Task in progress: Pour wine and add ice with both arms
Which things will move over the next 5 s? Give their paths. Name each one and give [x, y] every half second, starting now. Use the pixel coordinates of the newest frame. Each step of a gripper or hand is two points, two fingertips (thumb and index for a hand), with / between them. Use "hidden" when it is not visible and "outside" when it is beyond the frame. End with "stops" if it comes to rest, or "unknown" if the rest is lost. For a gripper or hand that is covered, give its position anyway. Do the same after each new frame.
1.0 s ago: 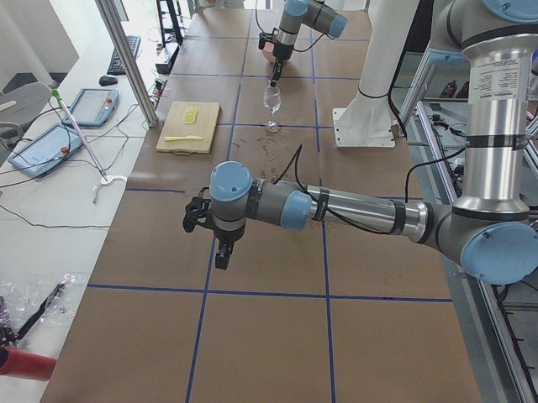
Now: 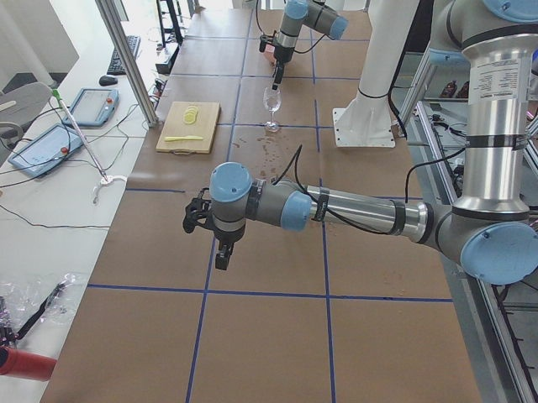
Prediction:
hand on the left: outside outside outside outside outside outside outside outside [423, 17]/[426, 19] [420, 32]/[424, 33] [421, 47]/[424, 49]
robot's left gripper: [224, 265]/[233, 237] [224, 266]/[233, 238] [225, 267]/[233, 239] [224, 264]/[233, 236] [226, 266]/[234, 237] [227, 267]/[236, 239] [229, 269]/[237, 240] [236, 275]/[244, 246] stops
robot's right gripper: [275, 92]/[275, 81] [269, 85]/[270, 75] [255, 65]/[254, 54] [251, 43]/[248, 33] [263, 22]/[259, 13] [274, 18]/[272, 8] [280, 16]/[278, 8] [280, 11]/[279, 3] stops

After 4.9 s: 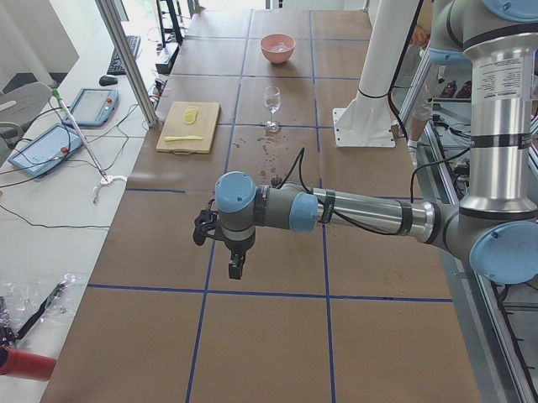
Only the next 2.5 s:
white spoon: hidden hidden [437, 92] [437, 98] [435, 100] [445, 101]
hand on the left: [418, 43]/[423, 44] [431, 64]/[431, 66] [440, 79]/[437, 81] [440, 84]/[436, 85] [440, 85]/[436, 86] [449, 84]/[446, 86]
hand on the right: outside outside [445, 78]/[442, 85] [445, 83]/[441, 90] [445, 86]/[441, 93] [453, 87]/[450, 93]

